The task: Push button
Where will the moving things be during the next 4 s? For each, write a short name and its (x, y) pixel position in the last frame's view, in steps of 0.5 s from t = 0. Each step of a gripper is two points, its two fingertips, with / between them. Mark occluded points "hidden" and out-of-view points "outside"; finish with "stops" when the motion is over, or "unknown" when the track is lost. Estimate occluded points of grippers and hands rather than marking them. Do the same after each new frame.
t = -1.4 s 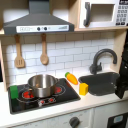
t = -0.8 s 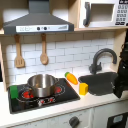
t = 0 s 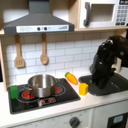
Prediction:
gripper: (99, 86)/(99, 86) (86, 76)/(86, 76) (77, 66)/(77, 66) (69, 57)/(69, 57) (61, 50)/(61, 50) (56, 43)/(56, 43) (52, 37)/(52, 37) (47, 34)/(47, 34) (46, 32)/(46, 32)

